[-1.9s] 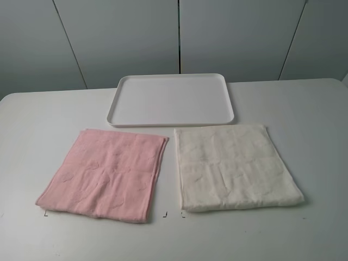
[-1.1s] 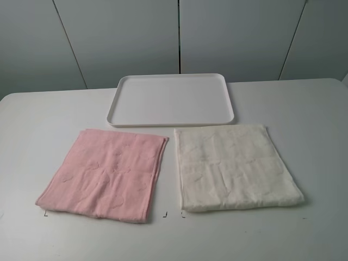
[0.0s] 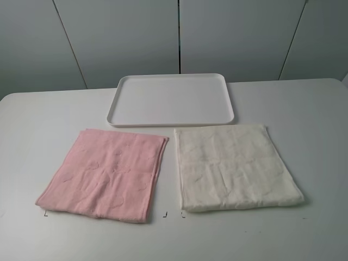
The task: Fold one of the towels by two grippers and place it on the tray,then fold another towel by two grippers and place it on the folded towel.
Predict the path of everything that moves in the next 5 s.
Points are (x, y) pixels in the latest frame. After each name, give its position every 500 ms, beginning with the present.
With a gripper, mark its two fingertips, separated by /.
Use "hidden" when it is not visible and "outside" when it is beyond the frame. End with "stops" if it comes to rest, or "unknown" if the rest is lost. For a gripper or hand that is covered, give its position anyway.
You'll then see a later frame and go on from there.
left gripper: outside outside outside outside (2, 174)/(20, 135) (11, 195)/(34, 157) (21, 212)/(48, 176) (29, 221)/(56, 186) (31, 221)/(57, 188) stops
right gripper: outside outside outside outside (265, 119)/(272, 104) (261, 128)/(267, 112) (254, 134)/(261, 118) (249, 136)/(256, 120) (232, 155)/(242, 136) (178, 204)/(184, 170) (146, 241)/(152, 202)

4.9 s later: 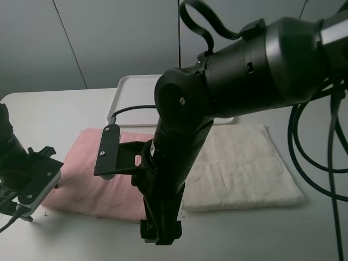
pink towel: (107, 174) (108, 173) (110, 172) (112, 172) (114, 171) (114, 172) (113, 174) (113, 174) (120, 161) (121, 155) (124, 156)
left gripper: (32, 221)/(58, 187) (34, 219)/(59, 185) (36, 217)/(60, 183) (42, 207)/(57, 187) (49, 197)/(54, 191) (53, 191)/(55, 189) (54, 189)/(56, 186) (50, 179)/(52, 176) (61, 153)/(64, 150) (65, 142)/(67, 139) (65, 136)/(74, 131)
right gripper: (148, 241)/(153, 201) (141, 241)/(146, 204) (137, 242)/(142, 206) (138, 232)/(141, 210) (139, 220)/(140, 213) (139, 217)/(139, 214) (138, 216)/(138, 212) (134, 200)/(135, 197) (148, 175)/(150, 172) (157, 158)/(159, 155) (150, 154)/(170, 142)

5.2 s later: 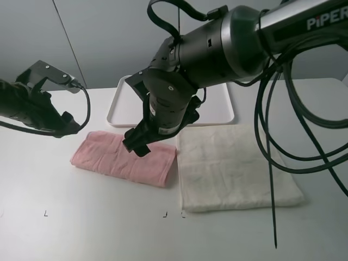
pink towel: (125, 159) (125, 159) (125, 159) (125, 159) (125, 159) (122, 159) (113, 163) (110, 163) stops
left gripper: (64, 134)/(79, 127) (57, 132)/(84, 136) (57, 141)/(85, 146) (57, 147)/(85, 152) (57, 149)/(84, 154) (51, 155)/(80, 158) (40, 158)/(70, 163) (37, 160)/(67, 163) stops
right gripper: (141, 156)/(177, 136) (152, 163)/(191, 146) (152, 162)/(191, 145) (152, 162)/(190, 145) (152, 164)/(190, 147) (150, 170)/(188, 155) (138, 174)/(177, 164) (133, 169)/(172, 161) (127, 167)/(166, 162) (129, 166)/(169, 162) (131, 167)/(168, 162)

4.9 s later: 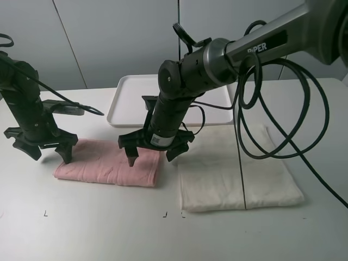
pink towel: (110, 163) (110, 163) (109, 163) (107, 162) (103, 160) (90, 160) (87, 161) (86, 162) (87, 163) (86, 161) (86, 159)
left gripper: (37, 160)/(67, 163) (37, 160)/(67, 163) (37, 160)/(67, 163) (37, 160)/(67, 163) (37, 160)/(67, 163) (37, 160)/(68, 163) (37, 161)/(68, 163) (39, 162)/(69, 164) (41, 147)/(70, 148) (42, 127)/(71, 128) (43, 121)/(73, 123)
right gripper: (131, 166)/(169, 162) (131, 169)/(168, 164) (140, 170)/(156, 167) (142, 166)/(146, 163) (133, 154)/(138, 151) (106, 148)/(110, 147) (86, 153)/(90, 153) (77, 156)/(80, 158) (77, 158)/(80, 160) (80, 152)/(87, 155) (84, 141)/(99, 147)

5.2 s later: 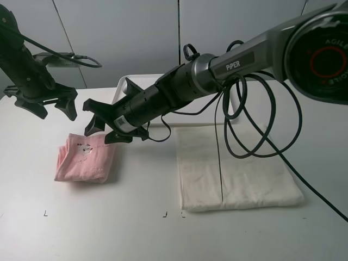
pink towel: (86, 158) (86, 158) (86, 158) (92, 146) (133, 103) (167, 95) (173, 101) stops
left gripper: (44, 119)/(73, 121) (45, 119)/(75, 121) (46, 119)/(76, 121) (47, 119)/(76, 121) (46, 120)/(76, 121) (46, 120)/(76, 121) (46, 120)/(75, 122) (60, 124)/(83, 124) (92, 130)/(102, 126) (124, 137)/(121, 128) (153, 160)/(149, 146)
right gripper: (86, 135)/(105, 143) (91, 147)/(110, 154) (96, 155)/(111, 160) (107, 143)/(110, 145) (145, 99)/(147, 101) (172, 84)/(182, 92) (172, 78)/(196, 90) (195, 92)/(219, 94) (237, 131)/(249, 116) (279, 170)/(279, 138) (296, 195)/(289, 155)

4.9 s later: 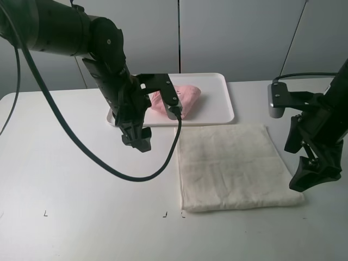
left gripper: (146, 152)/(140, 139) (171, 190)/(171, 169) (184, 220)/(185, 191) (186, 229)/(188, 196) (186, 230)/(187, 197) (185, 231)/(187, 199) stops
right gripper: (290, 188)/(285, 150) (308, 204)/(296, 162) (311, 202)/(300, 159) (310, 201)/(300, 159) (310, 201)/(299, 159) (309, 201)/(298, 158) (309, 205)/(296, 161) (310, 226)/(289, 180) (299, 227)/(280, 183) (294, 215)/(282, 185) (289, 203)/(285, 188)

